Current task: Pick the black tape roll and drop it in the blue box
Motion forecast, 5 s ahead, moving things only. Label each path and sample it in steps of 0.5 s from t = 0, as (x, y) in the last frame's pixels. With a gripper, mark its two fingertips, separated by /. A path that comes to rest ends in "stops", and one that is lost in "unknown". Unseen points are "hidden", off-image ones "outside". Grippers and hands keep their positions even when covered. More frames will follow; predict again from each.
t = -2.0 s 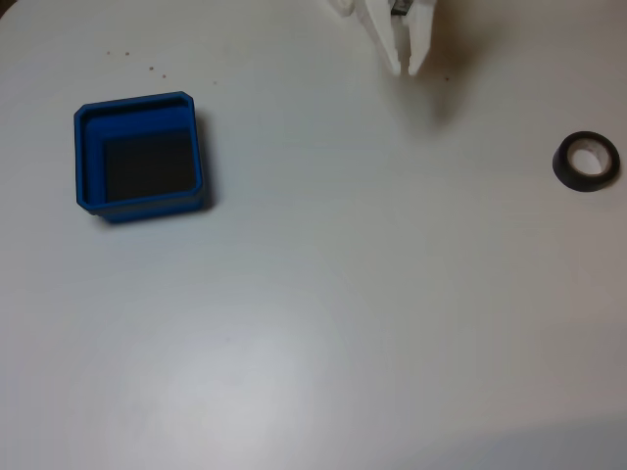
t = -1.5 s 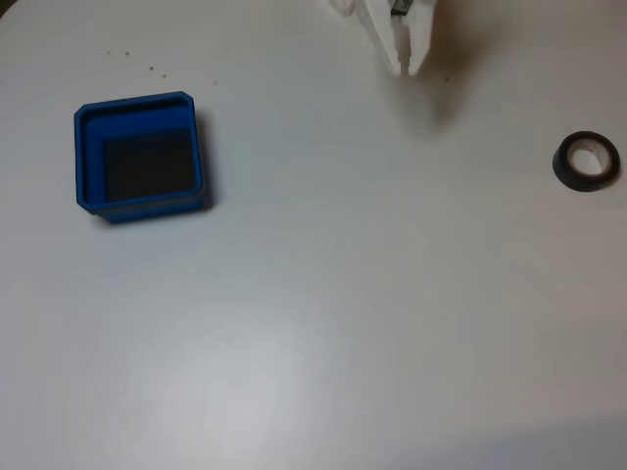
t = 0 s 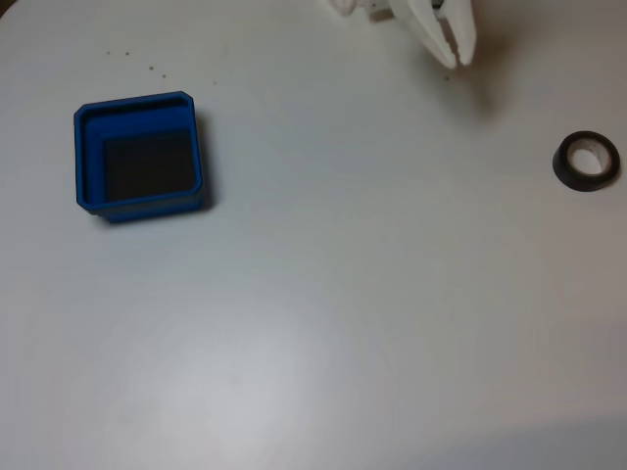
white gripper: (454, 68)/(465, 65) (535, 33)/(544, 26) (530, 46)/(539, 39) (549, 70)/(556, 62) (572, 104)/(581, 94) (571, 125)/(580, 113) (578, 133)/(587, 120) (560, 146)/(573, 132) (547, 160)/(562, 144) (560, 164)/(578, 147) (562, 170)/(583, 152)

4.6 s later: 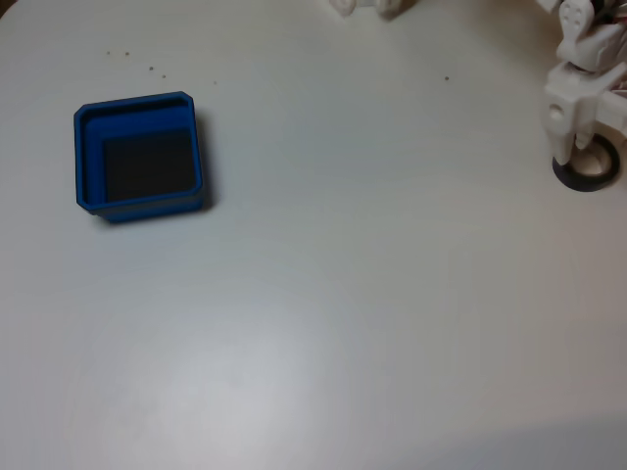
black tape roll: (587, 162) (587, 162) (587, 162) (587, 162) (587, 162) (586, 161) (585, 160) (585, 159) (586, 158) (582, 155) (586, 148)
white gripper: (562, 164)/(581, 148) (562, 171)/(583, 153) (563, 176)/(586, 156) (562, 178)/(588, 157) (557, 181)/(582, 160) (554, 180)/(574, 160) (554, 180)/(570, 162) (557, 180)/(571, 163) (559, 180)/(573, 163) (554, 177)/(568, 159) (556, 166)/(571, 149)

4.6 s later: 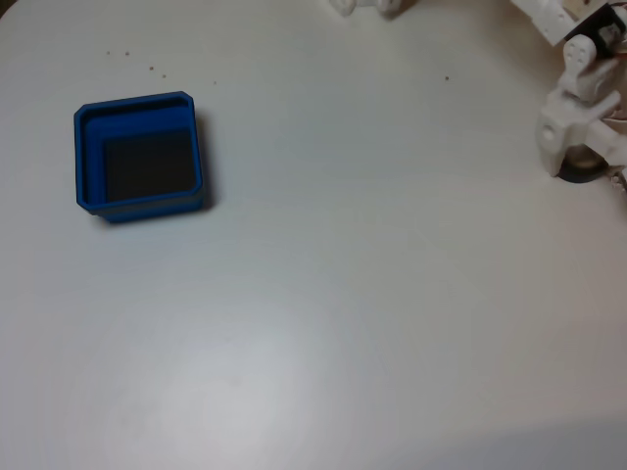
black tape roll: (581, 155) (587, 146) (429, 162) (270, 178) (200, 158) (141, 140) (139, 143) (146, 155) (150, 161) (156, 166) (161, 172)
white gripper: (553, 176)/(567, 159) (557, 164)/(572, 147) (398, 165)/(416, 159) (238, 167)/(260, 171) (172, 144)/(189, 150) (117, 123)/(129, 132) (116, 127)/(128, 135) (125, 139)/(137, 146) (129, 144)/(142, 152) (135, 150)/(149, 159) (136, 156)/(150, 168)

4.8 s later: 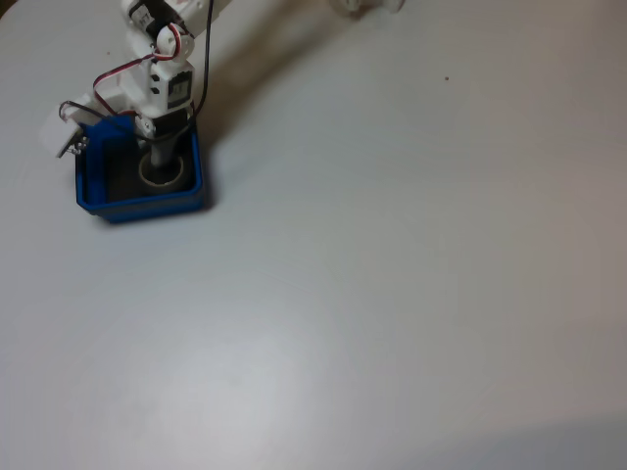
white gripper: (142, 156)/(157, 166) (127, 157)/(141, 170) (112, 158)/(124, 173) (170, 182)/(185, 192) (228, 206)/(246, 211) (312, 193)/(331, 195) (402, 172)/(422, 170) (410, 75)/(432, 73) (394, 19)/(414, 15) (388, 22)/(407, 20) (381, 89)/(399, 87)

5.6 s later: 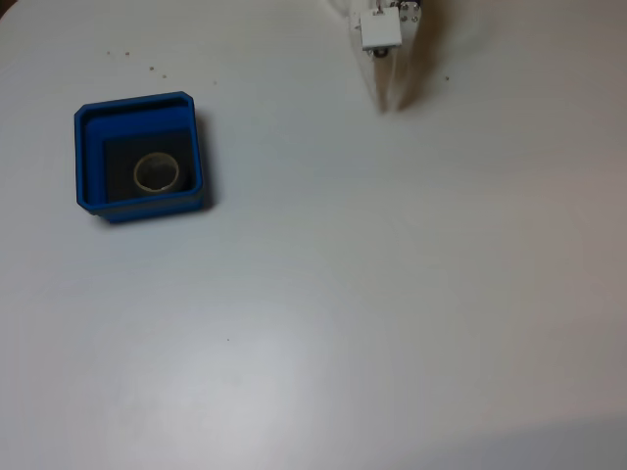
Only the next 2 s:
white gripper: (382, 112)/(398, 110) (388, 91)/(400, 92) (390, 84)/(403, 85) stops

